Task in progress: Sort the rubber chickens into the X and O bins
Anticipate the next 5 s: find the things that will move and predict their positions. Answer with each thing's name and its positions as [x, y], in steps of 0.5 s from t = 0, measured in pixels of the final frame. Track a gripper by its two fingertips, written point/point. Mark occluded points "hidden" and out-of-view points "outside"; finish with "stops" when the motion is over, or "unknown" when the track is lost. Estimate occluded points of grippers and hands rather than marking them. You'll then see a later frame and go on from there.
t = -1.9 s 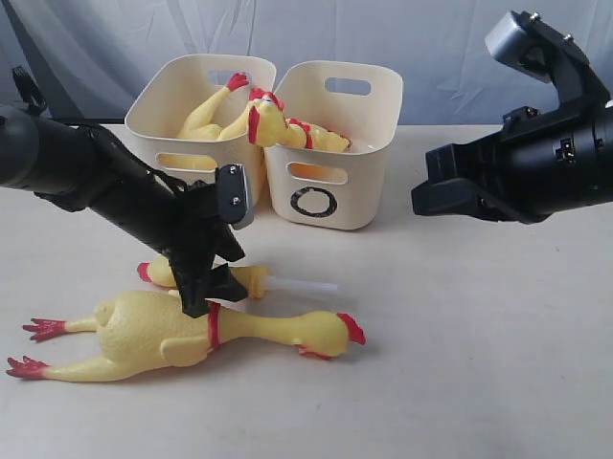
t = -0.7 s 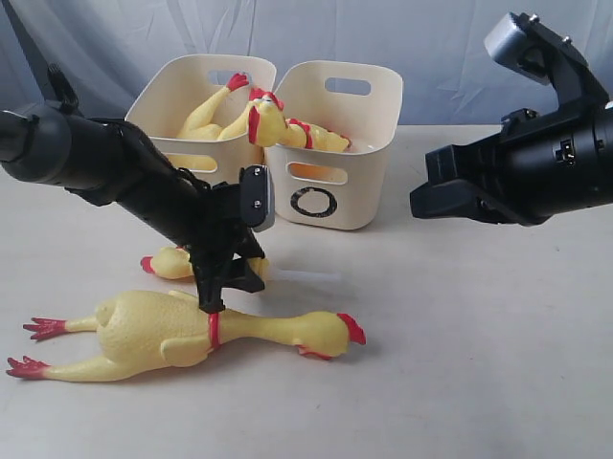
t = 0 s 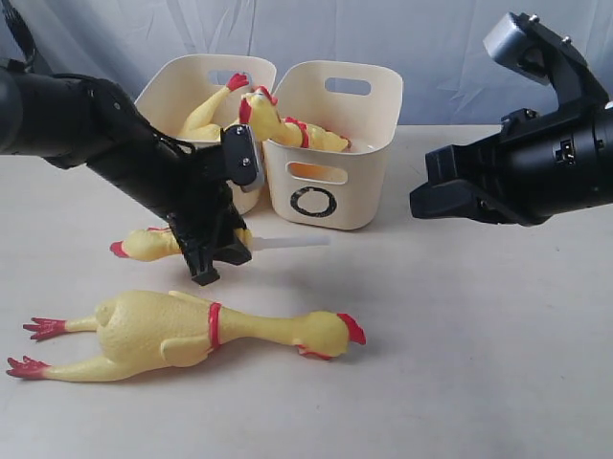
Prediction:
rubber chicken head with white tube: [206, 243] [172, 199] [178, 168] [182, 132] [183, 85] [182, 15] [198, 68] [206, 92] [213, 110] stops
robot's left gripper: [244, 230]/[248, 260] [212, 178]/[226, 206] [209, 106]/[234, 129] [215, 107]/[237, 130] [219, 51]/[243, 75] outside [220, 22]/[249, 37] [200, 63]/[233, 76] [202, 46]/[240, 64] [127, 49]/[134, 51] [54, 95]/[55, 95]
robot's right gripper: [411, 206]/[411, 206] [411, 207]/[411, 207] [411, 207]/[411, 207] [411, 207]/[411, 207] [411, 207]/[411, 207] [411, 207]/[411, 207] [411, 207]/[411, 207] [411, 208]/[411, 208] [411, 211]/[411, 211] [414, 214]/[414, 214] [397, 221]/[397, 221]

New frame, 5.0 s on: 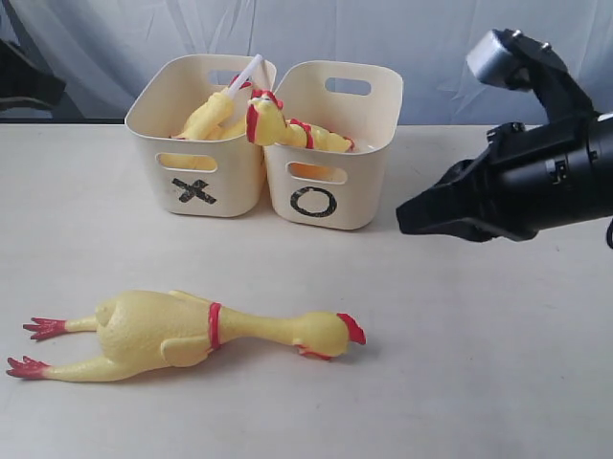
whole yellow rubber chicken: [178, 335] [178, 335] [178, 335] [178, 335] [178, 335] [184, 326] [186, 322] [125, 124] [324, 24] [334, 59] [338, 96]
robot's left gripper: [54, 95]/[55, 95] outside outside outside outside stops
robot's right gripper: [397, 221]/[397, 221] [320, 262]/[320, 262] [290, 314]/[290, 314] [243, 323]/[267, 285] [257, 344]/[284, 297] [275, 357]/[290, 321] [275, 357]/[284, 336] [202, 225]/[224, 212] [306, 77]/[331, 80] [344, 104]/[363, 114] [325, 149]/[342, 161]

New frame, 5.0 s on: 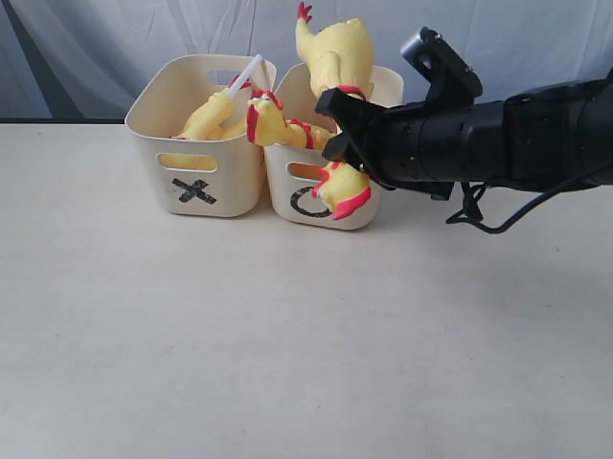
whole yellow rubber chicken: [338, 96] [335, 104] [332, 112] [329, 120] [338, 128] [342, 132] stops
robot's right gripper: [325, 149]/[342, 161] [326, 150]/[341, 163] [320, 147]/[346, 167] [325, 144]/[347, 167] [331, 104]/[367, 144] [351, 26]/[396, 62] [357, 64]/[358, 64] [364, 49]/[365, 49] outside outside outside

